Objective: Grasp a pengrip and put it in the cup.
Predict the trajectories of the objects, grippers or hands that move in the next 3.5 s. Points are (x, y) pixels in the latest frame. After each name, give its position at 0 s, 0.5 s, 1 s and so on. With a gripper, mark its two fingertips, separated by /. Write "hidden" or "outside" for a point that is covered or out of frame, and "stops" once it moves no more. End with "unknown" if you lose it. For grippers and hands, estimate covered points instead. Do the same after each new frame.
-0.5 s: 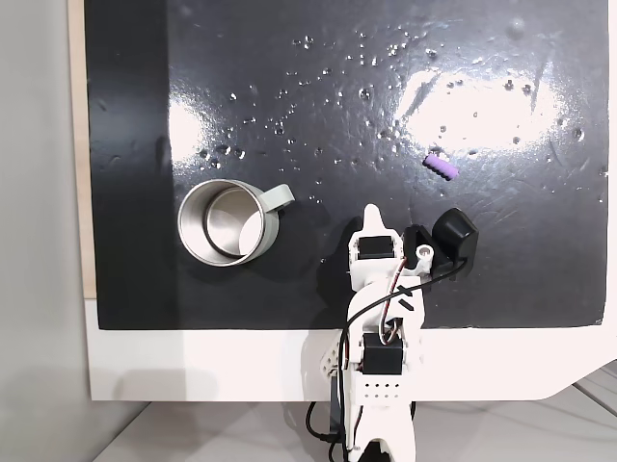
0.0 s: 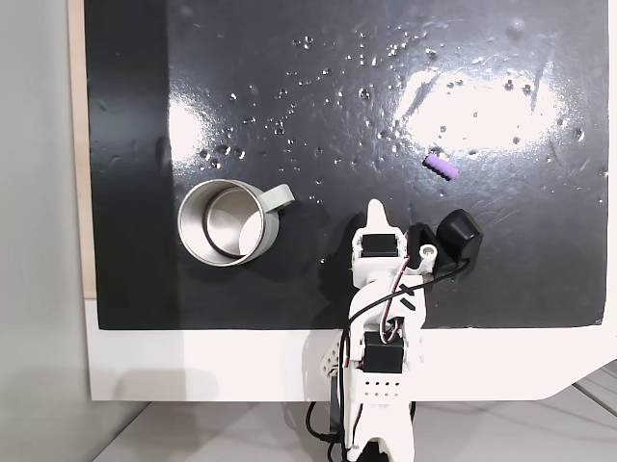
gripper: (383, 204)/(383, 204) (412, 189)/(412, 189) (444, 180)/(452, 161) (437, 185)/(447, 155) (442, 176)/(451, 143) (442, 178)/(447, 158) (443, 179)/(443, 178) (381, 185)/(381, 183)

